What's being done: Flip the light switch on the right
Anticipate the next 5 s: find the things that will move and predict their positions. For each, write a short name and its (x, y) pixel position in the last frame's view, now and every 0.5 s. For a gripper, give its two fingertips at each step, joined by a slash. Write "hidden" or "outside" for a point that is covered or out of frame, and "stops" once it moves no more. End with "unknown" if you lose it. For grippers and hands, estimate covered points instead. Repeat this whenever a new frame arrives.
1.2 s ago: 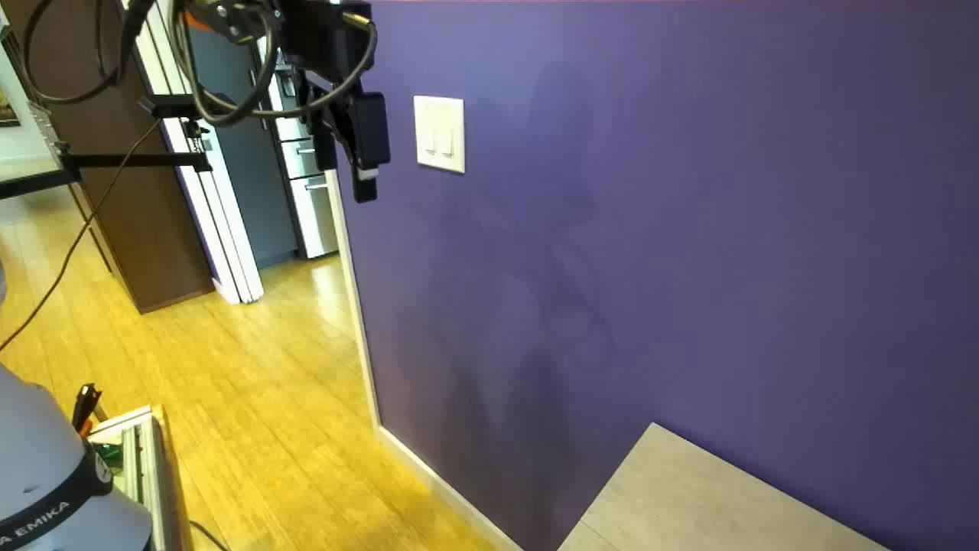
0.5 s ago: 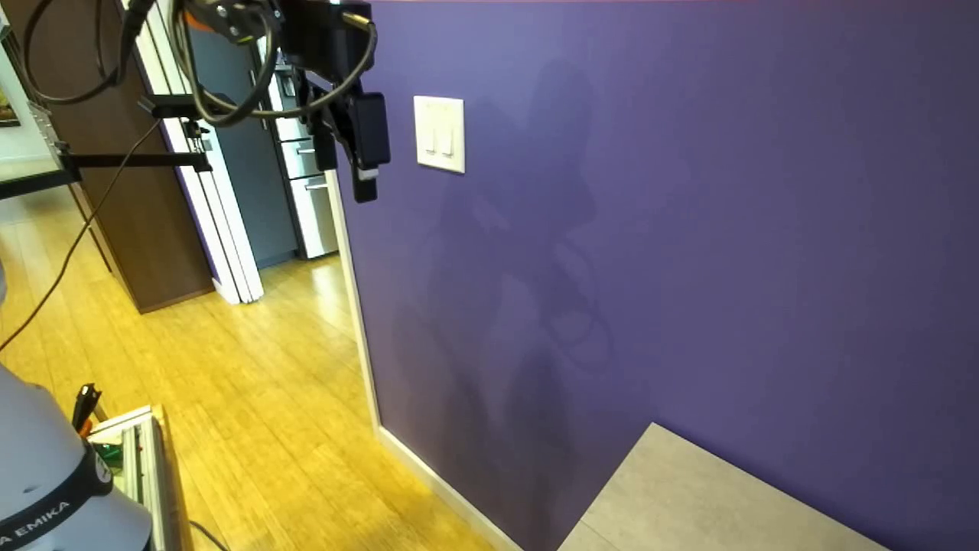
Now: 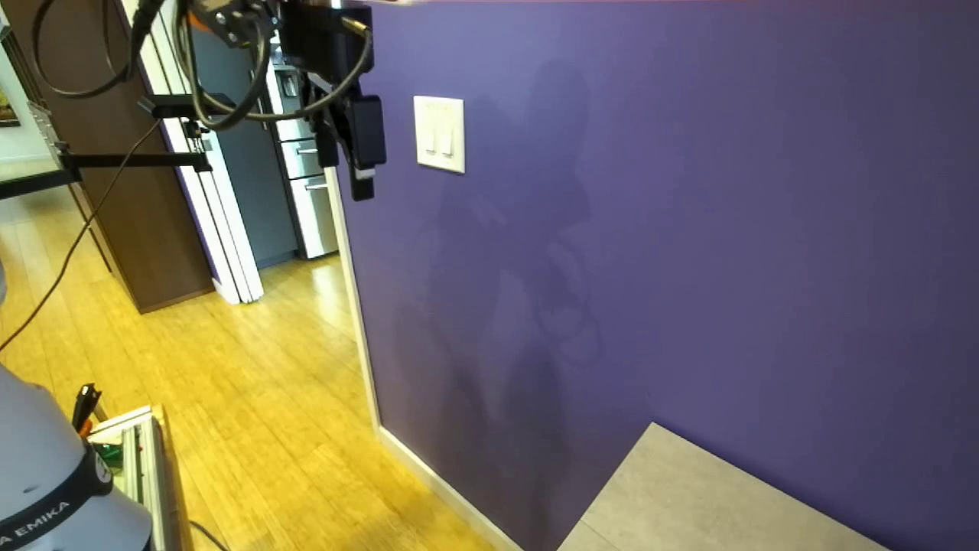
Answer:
gripper: (364, 199)/(333, 169) (363, 182)/(356, 149) (386, 178)/(391, 137) (386, 173)/(394, 130) (393, 166)/(403, 120) (404, 176)/(416, 131) (418, 175)/(429, 131) (427, 171)/(437, 127) (429, 173)/(440, 130) stops

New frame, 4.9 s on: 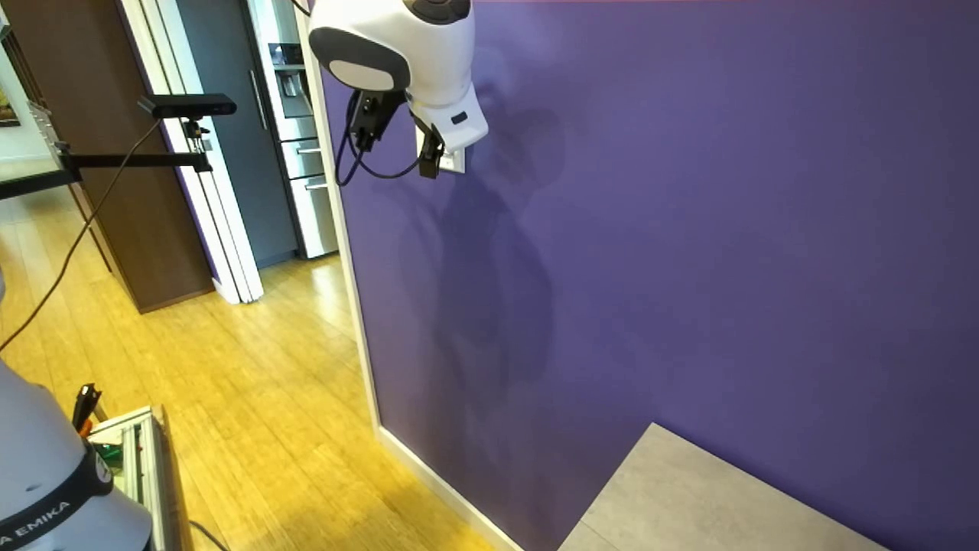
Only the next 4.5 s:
gripper: (432, 173)/(444, 130) (432, 174)/(444, 131) (433, 176)/(445, 133) (433, 180)/(445, 137) (433, 184)/(445, 142) (433, 184)/(446, 142) (432, 163)/(446, 120) (403, 155)/(411, 114) (387, 78)/(378, 43) (350, 48)/(337, 16)

